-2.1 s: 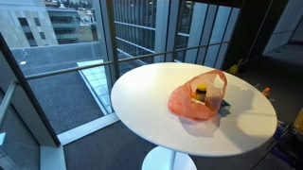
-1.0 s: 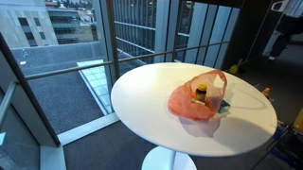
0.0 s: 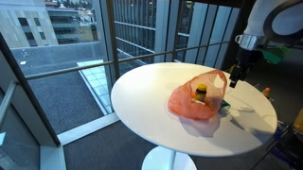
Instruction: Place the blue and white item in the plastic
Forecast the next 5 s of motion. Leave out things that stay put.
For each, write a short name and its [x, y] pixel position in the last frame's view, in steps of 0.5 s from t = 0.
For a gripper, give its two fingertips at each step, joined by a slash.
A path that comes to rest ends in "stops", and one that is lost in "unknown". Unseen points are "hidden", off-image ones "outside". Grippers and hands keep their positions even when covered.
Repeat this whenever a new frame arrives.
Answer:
blue and white box: [222, 105] [222, 105] [222, 105] [222, 105] [222, 105] [222, 105] [222, 105] [223, 104] [225, 103] [226, 102] [227, 101]
gripper: [241, 81]/[232, 87] [235, 88]/[225, 94] [229, 91]/[219, 96] [225, 94]/[215, 100] [224, 96]/[214, 102] [225, 96]/[215, 102] [225, 97]/[215, 103] [227, 98]/[217, 104] [230, 97]/[220, 102] [230, 94]/[221, 100] [229, 96]/[223, 100]

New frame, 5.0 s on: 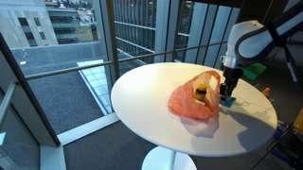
blue and white box: [227, 101] [230, 94] [232, 77] [225, 77] [219, 76] [213, 77] [217, 91] [221, 105] [223, 113] stops
gripper: [229, 96]/[223, 100] [231, 89]/[226, 93] [235, 74]/[229, 77] [228, 64]/[223, 68] [221, 63]/[217, 67] [217, 73]/[213, 78] [216, 82]/[212, 89] [219, 80]/[213, 89] [230, 76]/[225, 84] [234, 77]/[238, 86] [235, 77]/[244, 87]

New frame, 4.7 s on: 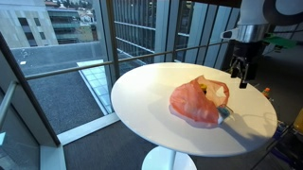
blue and white box: [223, 113] [223, 113] [223, 113] [223, 113] [223, 113] [223, 113] [222, 114] [221, 113] [219, 108] [216, 101] [212, 97]
gripper: [234, 78]/[242, 88] [234, 77]/[243, 87] [223, 79]/[233, 90] [219, 89]/[231, 101] [218, 98]/[232, 110] [217, 104]/[231, 116] [214, 106]/[228, 119] [215, 110]/[224, 118] [214, 105]/[222, 114] [212, 99]/[218, 107] [208, 93]/[213, 102]

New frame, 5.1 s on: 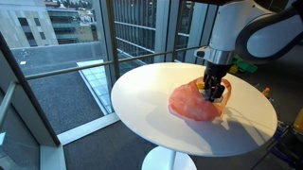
blue and white box: [211, 95] [205, 96] [204, 97] stops
gripper: [206, 93]/[211, 101] [200, 92]/[203, 100] [197, 89]/[200, 101] [199, 88]/[203, 101] [209, 79]/[214, 91] [219, 73]/[222, 84] [219, 74]/[219, 85] [221, 78]/[219, 88] [224, 84]/[222, 90] [228, 86]/[228, 86] [232, 83]/[232, 83]

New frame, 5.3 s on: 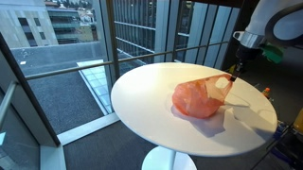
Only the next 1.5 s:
gripper: [233, 80]/[232, 81] [235, 76]/[232, 81] [248, 70]/[246, 76] [268, 61]/[267, 66]

